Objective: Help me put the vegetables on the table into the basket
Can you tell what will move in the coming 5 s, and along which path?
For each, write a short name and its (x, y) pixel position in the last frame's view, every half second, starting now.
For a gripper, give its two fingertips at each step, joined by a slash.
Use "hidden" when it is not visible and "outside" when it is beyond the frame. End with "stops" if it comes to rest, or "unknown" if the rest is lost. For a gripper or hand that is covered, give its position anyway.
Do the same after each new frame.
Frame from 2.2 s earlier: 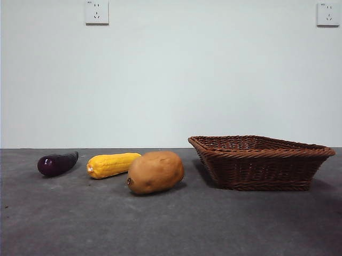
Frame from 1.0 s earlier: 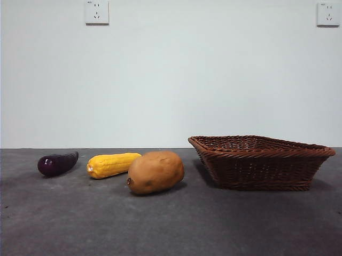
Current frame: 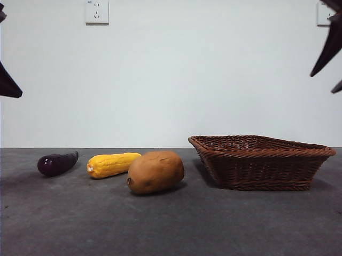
brown wicker basket: (261, 162) (261, 162) (261, 162) (267, 136) (280, 69) (286, 28) (286, 20) (287, 33) (275, 80) (242, 114) (240, 109)
yellow corn cob: (114, 165) (114, 165) (114, 165) (114, 165) (114, 165) (114, 165) (114, 165) (122, 140) (148, 89) (173, 86) (175, 106)
left gripper: (19, 97)/(22, 93) (9, 115)/(14, 111) (9, 120)/(15, 115) (35, 119)/(47, 111) (80, 125)/(107, 117) (100, 150)/(134, 148) (100, 165)/(133, 166) (113, 138)/(135, 143) (137, 85)/(164, 90) (161, 83)/(187, 85) (152, 84)/(182, 74)
right gripper: (311, 76)/(332, 93) (275, 117)/(322, 136) (273, 155)/(311, 166) (294, 130)/(301, 131) (310, 56)/(317, 57) (315, 10)/(322, 11) (315, 1)/(322, 2) (318, 14)/(325, 15) (303, 61)/(310, 63) (266, 97)/(274, 98) (266, 93)/(273, 94)

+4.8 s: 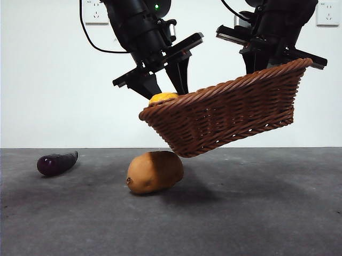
brown wicker basket: (228, 109) (254, 109) (273, 113) (276, 113) (276, 113) (276, 113) (256, 111) (223, 100) (218, 99) (223, 104) (223, 105)
brown potato: (156, 172) (156, 172) (156, 172) (156, 172) (156, 172) (142, 133) (176, 74) (190, 68) (194, 90) hidden hidden
left gripper: (161, 104)/(186, 102) (141, 59)/(177, 38) (122, 79)/(158, 57) (139, 135)/(174, 127) (134, 170)/(169, 173) (121, 130)/(151, 134) (152, 77)/(188, 69) (163, 74)/(205, 70) (143, 93)/(187, 78) (61, 80)/(102, 76) (33, 148)/(76, 142)
right gripper: (254, 92)/(262, 93) (279, 94)/(287, 96) (299, 99)/(307, 100) (303, 99)/(310, 100) (303, 99)/(310, 100) (303, 100)/(311, 100) (280, 96)/(287, 97) (248, 86)/(255, 87) (242, 85)/(250, 86) (247, 89)/(254, 90) (247, 89)/(254, 90)

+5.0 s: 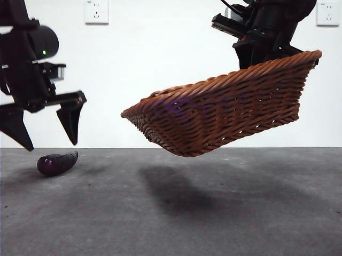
brown wicker basket: (223, 105) (223, 105) (226, 109) (226, 109) (202, 105) (200, 107) (260, 112) (264, 135) (263, 162) stops
yellow corn cob: hidden hidden hidden hidden hidden hidden (214, 118) hidden (222, 153) stops
brown potato: hidden hidden (188, 111) (188, 111) hidden (159, 108) (229, 112) (234, 129) (235, 155) stops
purple eggplant: (57, 164) (57, 164) (65, 128) (108, 60) (149, 66) (179, 77) (262, 100) hidden (262, 154) stops
left gripper: (32, 150)/(75, 145) (33, 171)/(69, 169) (49, 130)/(65, 134) (82, 64)/(107, 61) (132, 77)/(161, 73) (136, 81)/(184, 48) outside outside outside outside outside
right gripper: (247, 89)/(254, 90) (247, 89)/(254, 90) (248, 91)/(256, 92) (248, 91)/(256, 92) (227, 86)/(234, 87) (223, 87)/(230, 88) (281, 96)/(288, 97) (287, 125)/(294, 127) (278, 151)/(313, 161) (305, 45)/(340, 58) outside

